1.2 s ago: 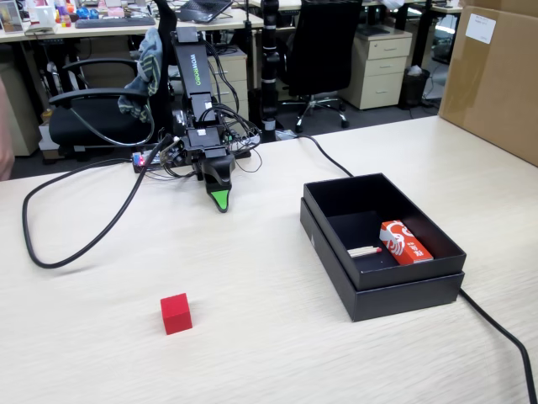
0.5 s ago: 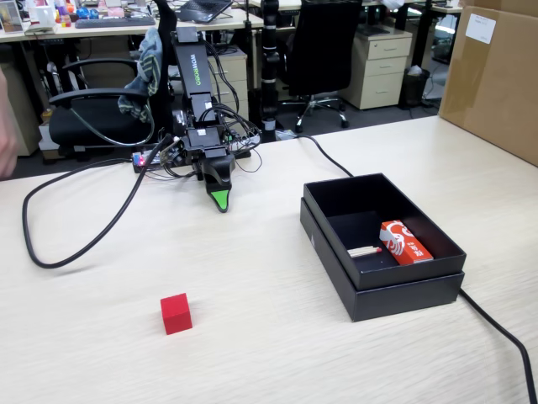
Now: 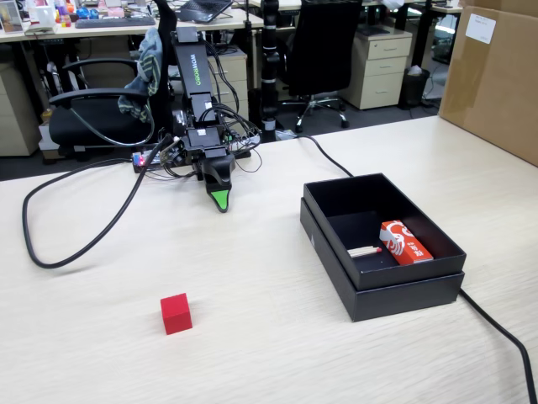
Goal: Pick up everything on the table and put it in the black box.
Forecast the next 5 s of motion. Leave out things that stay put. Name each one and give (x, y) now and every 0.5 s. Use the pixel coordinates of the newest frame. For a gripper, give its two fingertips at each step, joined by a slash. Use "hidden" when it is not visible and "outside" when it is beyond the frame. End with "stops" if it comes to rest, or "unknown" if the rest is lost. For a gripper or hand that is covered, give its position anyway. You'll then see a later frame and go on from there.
red cube: (176, 314) (176, 314) (176, 314) (176, 314) (176, 314) (176, 314) (176, 314) (175, 307) (205, 277) (280, 225) (343, 192)
robot gripper: (224, 211)/(224, 187) (224, 211)/(224, 187) (223, 210)/(226, 189) (207, 202)/(209, 188) (184, 206)/(183, 202) (178, 268)/(175, 283) (177, 296)/(174, 316) (174, 300)/(170, 322) (202, 274)/(202, 293) (275, 228)/(286, 235) (336, 198)/(356, 197)

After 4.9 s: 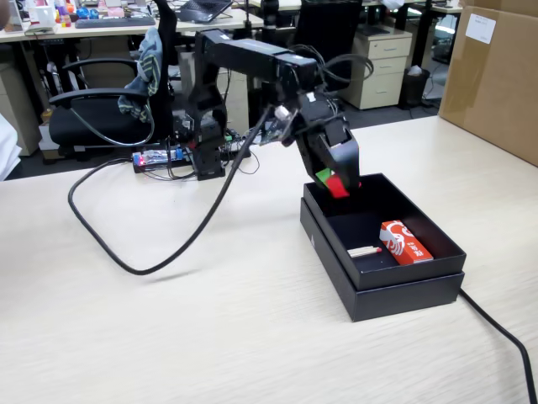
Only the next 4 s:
red cube: (340, 184) (351, 218) (351, 227) stops
robot gripper: (334, 190)/(353, 189) (344, 222)/(367, 223) (332, 219)/(363, 210) (292, 180)/(318, 157) (245, 192)/(257, 174) (217, 208)/(219, 186) (217, 212)/(216, 185) stops

